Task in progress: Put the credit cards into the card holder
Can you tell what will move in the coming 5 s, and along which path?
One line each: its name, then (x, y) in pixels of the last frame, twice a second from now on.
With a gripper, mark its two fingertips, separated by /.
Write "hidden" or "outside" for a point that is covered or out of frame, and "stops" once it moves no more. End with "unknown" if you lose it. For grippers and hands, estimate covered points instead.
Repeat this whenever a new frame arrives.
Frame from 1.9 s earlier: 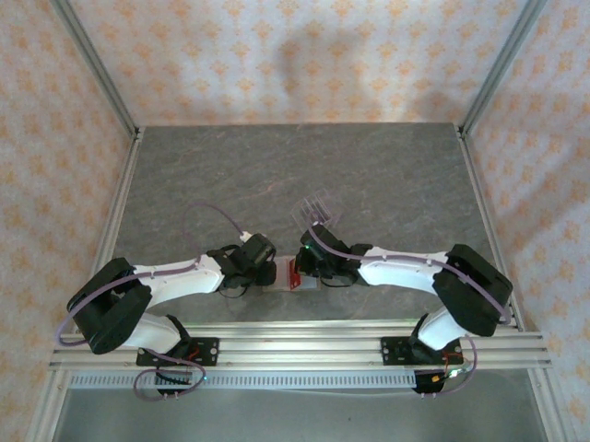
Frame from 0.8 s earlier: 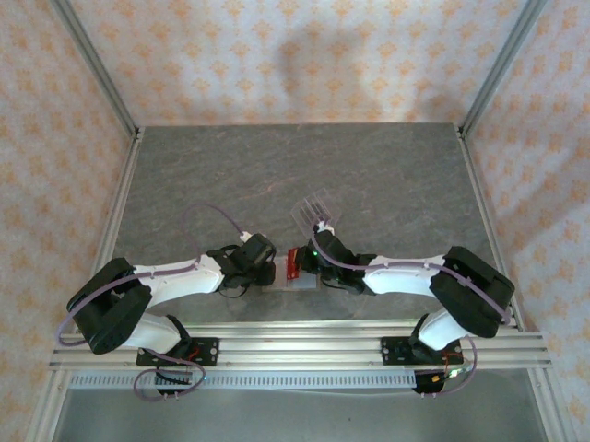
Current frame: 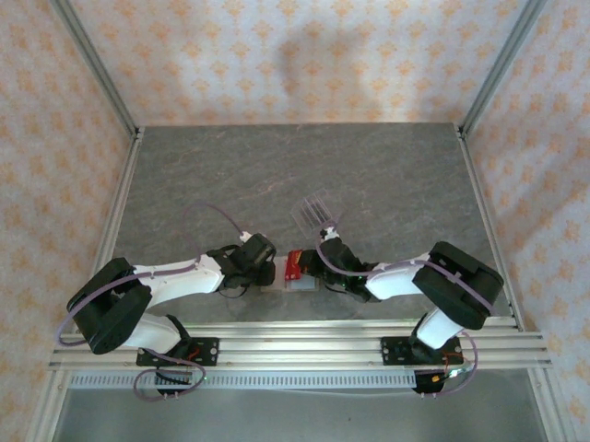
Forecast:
red credit card: (293, 265) (293, 265) (292, 264) (291, 262) (291, 258) (290, 258) (289, 260) (288, 267) (286, 273) (279, 274) (275, 274)
robot's right gripper: (300, 257)/(300, 257) (300, 256)/(300, 256) (297, 257)/(297, 257) (297, 255)/(297, 255) (295, 250)/(295, 250) (296, 250)/(296, 250) (295, 251)/(295, 251) (293, 259)/(293, 259) (294, 265)/(294, 265) (285, 266)/(285, 266) (278, 266)/(279, 266)

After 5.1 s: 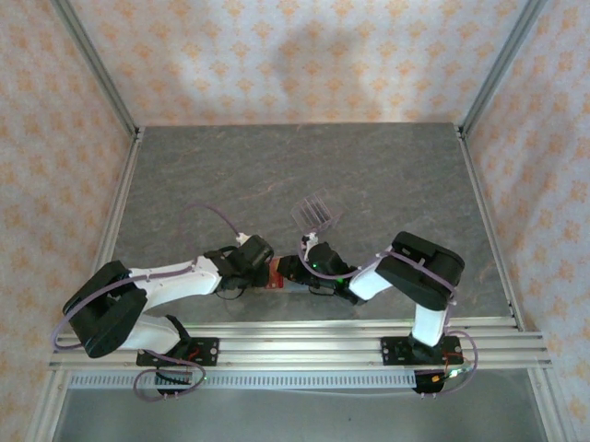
robot's right gripper: (277, 265)/(280, 266) (279, 257)/(288, 259) (285, 267)/(285, 267) (286, 268)/(286, 268) (281, 269)/(281, 269) (287, 258)/(293, 259) (295, 262)/(304, 261) (294, 263)/(301, 261) (298, 262)/(302, 261) (304, 259)/(305, 259) (295, 257)/(301, 256)

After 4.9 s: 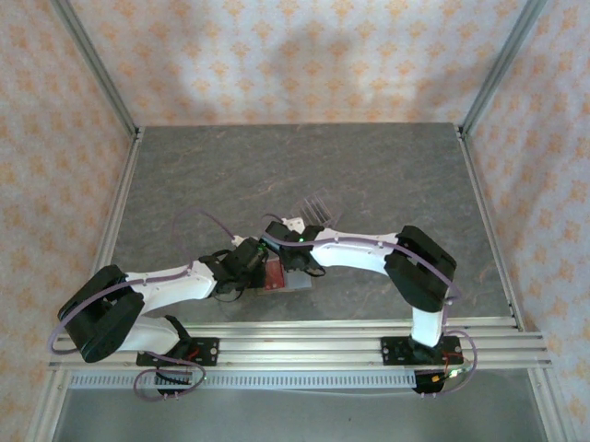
robot's left gripper: (257, 275)/(261, 275) (257, 275)/(261, 274) (257, 275)/(261, 274) (257, 275)/(261, 275) (256, 275)/(261, 275) (247, 279)/(255, 278) (237, 279)/(250, 277) (241, 278)/(258, 278) (244, 277)/(260, 278) (251, 276)/(261, 276) (256, 277)/(266, 277)
robot's right gripper: (296, 257)/(301, 255) (295, 259)/(300, 258) (293, 259)/(293, 259) (284, 256)/(284, 256) (268, 264)/(271, 264) (262, 267)/(271, 268) (258, 254)/(268, 255) (268, 270)/(269, 270) (278, 252)/(283, 252) (316, 205)/(325, 205) (307, 188)/(314, 186)

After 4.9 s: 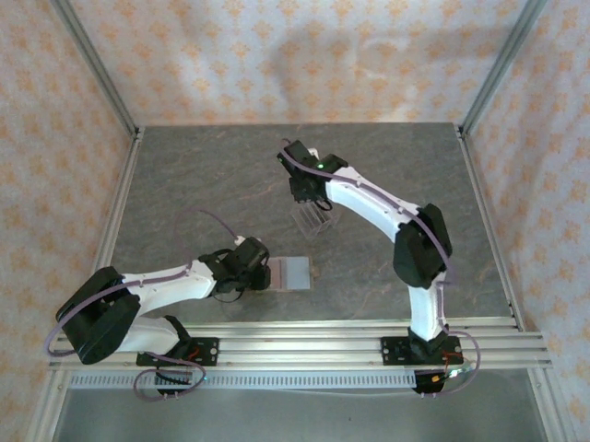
pale pink credit card: (319, 211) (319, 211) (319, 211) (319, 211) (319, 211) (319, 211) (318, 211) (318, 211) (315, 208) (311, 209) (299, 229)
robot's right gripper: (306, 191)/(314, 189) (315, 193)/(322, 191) (319, 200)/(325, 198) (317, 205)/(324, 203) (319, 204)/(323, 203) (319, 205)/(325, 203) (316, 206)/(324, 204) (319, 205)/(324, 204) (322, 202)/(323, 202) (328, 191)/(328, 191) (310, 225)/(310, 225)

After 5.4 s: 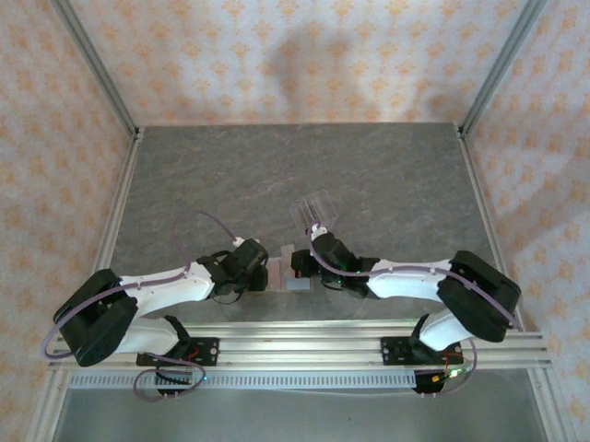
pale pink credit card: (289, 260) (288, 260) (287, 261) (286, 263) (284, 267) (282, 270) (281, 272) (278, 273) (275, 273) stops
robot's right gripper: (292, 257)/(292, 257) (287, 254)/(287, 254) (292, 258)/(292, 258) (292, 259)/(292, 259) (292, 265)/(292, 265) (289, 268)/(289, 268) (287, 270)/(287, 270) (287, 272)/(287, 272) (281, 272)/(281, 272) (275, 271)/(277, 272) (277, 271)/(284, 273)

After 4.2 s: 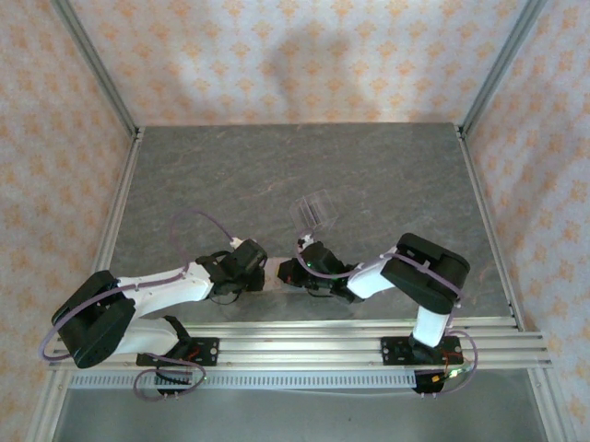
robot's left gripper: (251, 277)/(259, 277) (250, 278)/(258, 278) (245, 275)/(251, 274) (252, 274)/(255, 274) (255, 275)/(257, 275) (255, 275)/(257, 275) (254, 276)/(256, 276) (254, 276)/(256, 276) (254, 276)/(256, 276) (255, 276)/(257, 276) (264, 278)/(266, 278)
robot's right gripper: (278, 272)/(278, 272) (275, 271)/(279, 272) (285, 272)/(292, 274) (287, 269)/(287, 269) (287, 271)/(287, 271) (282, 270)/(282, 270) (285, 267)/(289, 268) (291, 258)/(298, 257) (293, 262)/(301, 261) (295, 262)/(295, 262) (291, 261)/(293, 261)

